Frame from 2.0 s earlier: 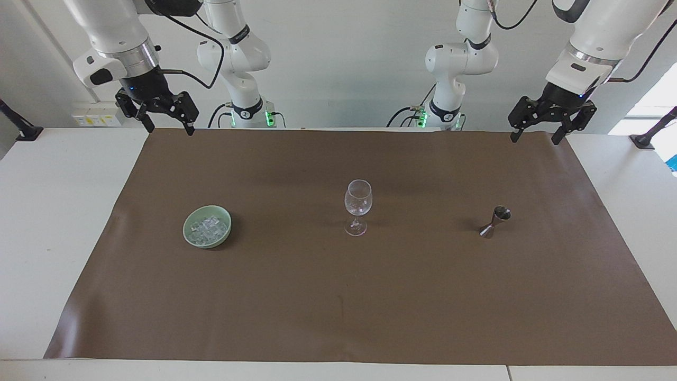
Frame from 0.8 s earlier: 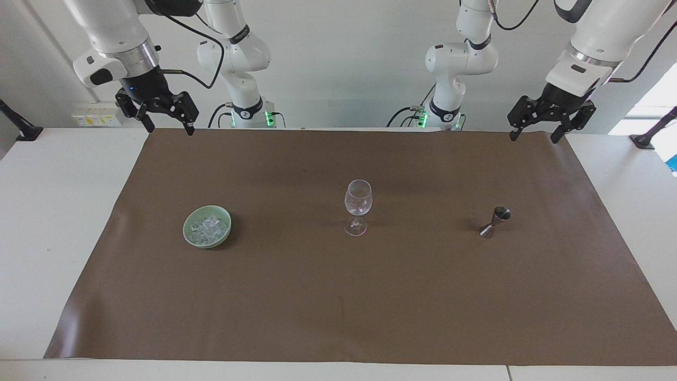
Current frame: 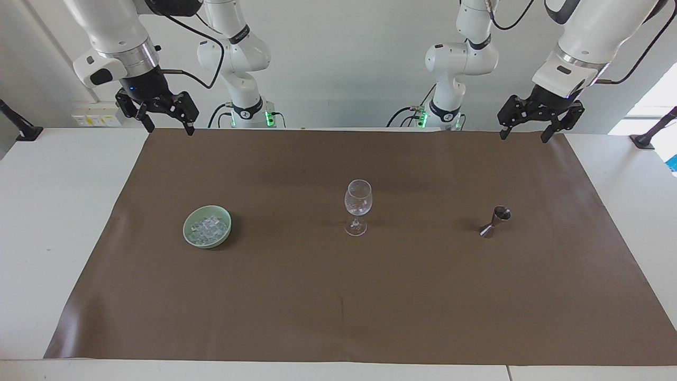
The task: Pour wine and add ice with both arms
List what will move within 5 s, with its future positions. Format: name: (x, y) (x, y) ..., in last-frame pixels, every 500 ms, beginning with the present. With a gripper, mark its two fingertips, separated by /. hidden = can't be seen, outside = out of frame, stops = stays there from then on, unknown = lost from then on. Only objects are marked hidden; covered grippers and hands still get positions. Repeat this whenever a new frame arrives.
robot's left gripper: (505, 137)/(543, 139) (507, 139)/(545, 141) (513, 152)/(552, 154) (516, 183)/(555, 185) (517, 211)/(555, 213) (518, 222)/(555, 223) (519, 218)/(555, 218) (532, 217)/(566, 216) (538, 211)/(565, 208) (529, 214)/(546, 205) (525, 220)/(528, 202)

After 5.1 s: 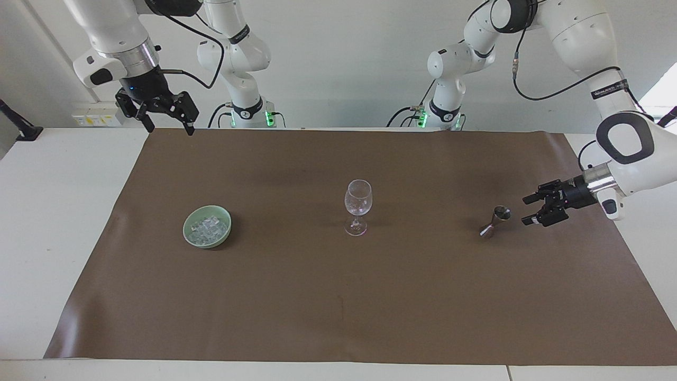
robot's left gripper: (526, 222)/(526, 203) (530, 228)/(522, 205) (527, 231)/(514, 207) (520, 239)/(504, 214) (512, 237)/(496, 212) (506, 232)/(490, 208) (501, 232)/(486, 209) (498, 234)/(484, 212) (493, 230)/(485, 219) (493, 228)/(489, 222) (496, 228)/(492, 222)

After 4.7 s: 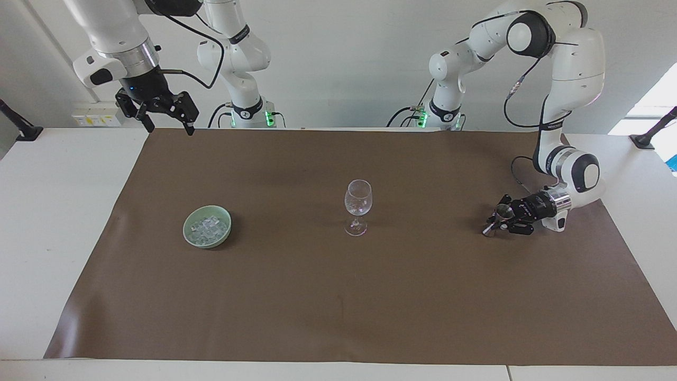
metal jigger: (497, 220) (504, 216) (485, 207) (466, 198) (447, 193) (420, 188) (397, 185) (383, 183) (383, 185) (382, 187) (383, 191)
robot's left gripper: (494, 228)/(490, 223) (500, 226)/(496, 220) (485, 213)/(481, 207) (462, 209)/(459, 202) (443, 203)/(440, 197) (415, 198)/(412, 191) (392, 195)/(390, 189) (378, 194)/(377, 188) (379, 194)/(378, 189) (377, 198)/(377, 194) (381, 201)/(381, 198)

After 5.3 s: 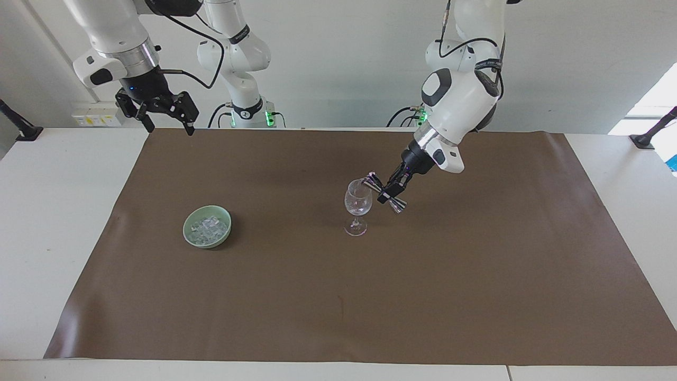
metal jigger: (385, 193) (387, 194) (384, 194) (382, 195) (381, 196) (381, 197) (381, 197) (380, 199) (382, 204) (392, 208) (417, 217)
robot's left gripper: (381, 202)/(382, 198) (383, 203)/(385, 200) (380, 203)/(383, 200) (379, 205)/(383, 202) (381, 206)/(385, 204) (379, 205)/(383, 203) (378, 205)/(383, 203) (377, 207)/(382, 206) (380, 213)/(384, 211) (390, 217)/(390, 214) (416, 229)/(413, 225)

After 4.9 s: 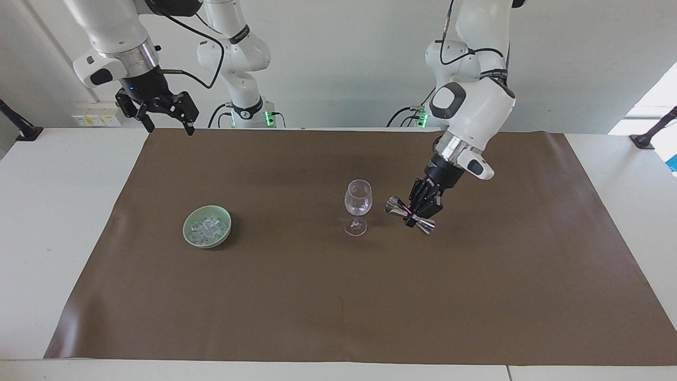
metal jigger: (410, 215) (436, 224) (459, 228) (470, 227) (483, 224) (490, 220) (500, 218) (505, 217) (506, 219) (496, 221) (492, 220)
robot's left gripper: (410, 226)/(407, 222) (436, 236)/(432, 231) (462, 241)/(456, 235) (472, 240)/(466, 235) (483, 237)/(478, 231) (490, 231)/(485, 225) (499, 229)/(494, 224) (505, 229)/(500, 224) (506, 230)/(501, 225) (494, 232)/(489, 226) (490, 230)/(485, 225)

